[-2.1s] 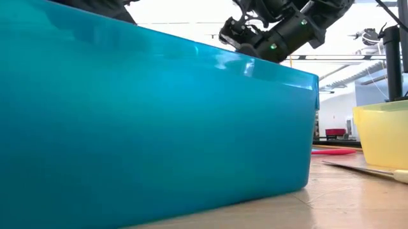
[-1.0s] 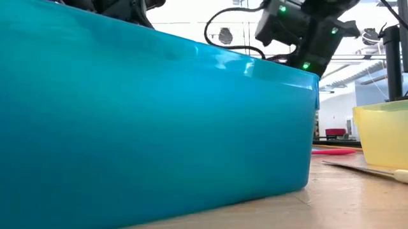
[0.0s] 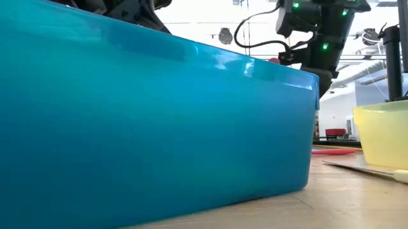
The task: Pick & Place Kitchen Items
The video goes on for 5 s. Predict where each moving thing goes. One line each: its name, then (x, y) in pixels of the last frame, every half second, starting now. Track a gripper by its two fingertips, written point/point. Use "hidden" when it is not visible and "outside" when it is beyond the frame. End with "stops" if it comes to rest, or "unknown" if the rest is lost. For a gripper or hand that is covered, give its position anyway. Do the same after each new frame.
wooden spoon: hidden hidden hidden hidden hidden hidden (249, 69) (242, 45) (236, 20) (227, 15) (228, 19)
left gripper: (186, 56)/(178, 60) (188, 56)/(180, 60) (190, 56)/(182, 60) (189, 56)/(182, 60) (189, 56)/(181, 60) (190, 57)/(182, 61) (194, 59)/(186, 62) (208, 41)/(202, 48) (223, 24)/(219, 33) (225, 15)/(221, 25) (226, 8)/(223, 18)
right gripper: (309, 109)/(291, 107) (313, 128)/(297, 125) (317, 146)/(302, 143) (315, 150)/(304, 147) (311, 150)/(305, 148) (294, 127)/(289, 124) (251, 69)/(249, 64) (240, 40)/(239, 33) (229, 11)/(229, 3) (223, 3)/(221, 0) (221, 6)/(219, 0)

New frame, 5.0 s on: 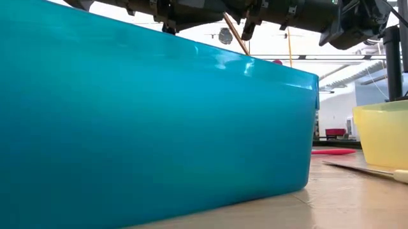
wooden spoon: (228, 19) (225, 10) (225, 13) (225, 10) (225, 8) (225, 7) (225, 8) (221, 16) (199, 15) (162, 11) (139, 8)
left gripper: (226, 8)/(223, 18) (228, 2)/(224, 9) (227, 4)/(224, 13) (226, 6)/(222, 16) (226, 6)/(223, 15) (229, 5)/(225, 13) (231, 6)/(225, 12) (226, 9)/(221, 14) (208, 9)/(205, 17) (170, 14)/(167, 20) (131, 22)/(126, 27)
right gripper: (221, 6)/(219, 0) (221, 2)/(219, 0) (221, 3)/(219, 0) (221, 2)/(220, 0) (222, 1)/(221, 0) (222, 1)/(221, 0) (221, 2)/(220, 0) (217, 7)/(217, 0) (212, 6)/(220, 0) (217, 24)/(220, 16) (220, 40)/(219, 32)

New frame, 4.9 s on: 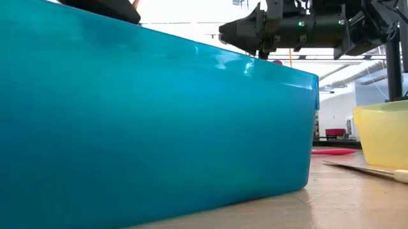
blue translucent plastic bin: (143, 120) (143, 116) (147, 101) (146, 81) (149, 74) (196, 114) stops
wooden spoon: (133, 8) (157, 10) hidden hidden hidden hidden hidden hidden hidden hidden hidden
left gripper: (140, 17)/(136, 23) (102, 35)/(96, 39) outside outside outside outside outside outside outside outside outside
right gripper: (220, 38)/(219, 29) (222, 47)/(221, 43) (231, 56)/(229, 51) (241, 61)/(240, 55) (267, 75)/(264, 70) outside outside outside outside outside outside

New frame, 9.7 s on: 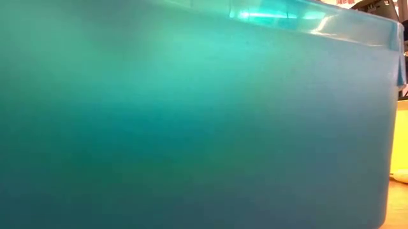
blue translucent plastic bin: (196, 114) (196, 114) (196, 114) (196, 114) (196, 114) (196, 114) (196, 114) (199, 114) (203, 114) (140, 90) (186, 108)

